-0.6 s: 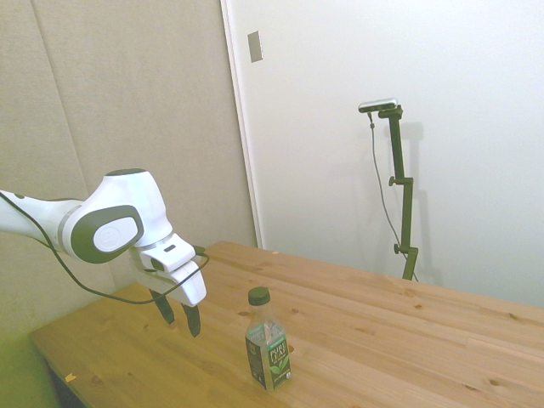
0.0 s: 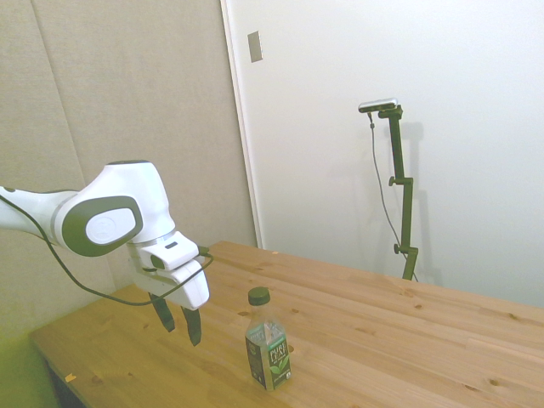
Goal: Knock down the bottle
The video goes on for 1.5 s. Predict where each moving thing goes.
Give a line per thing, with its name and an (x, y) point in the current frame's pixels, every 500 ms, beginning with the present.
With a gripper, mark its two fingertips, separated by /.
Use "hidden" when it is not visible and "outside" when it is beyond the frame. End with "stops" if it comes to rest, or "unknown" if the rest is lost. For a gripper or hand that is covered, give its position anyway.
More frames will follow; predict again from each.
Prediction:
gripper: (197, 338)/(173, 325) (215, 348)/(197, 337) (238, 333)/(232, 330) (260, 310)/(260, 310)

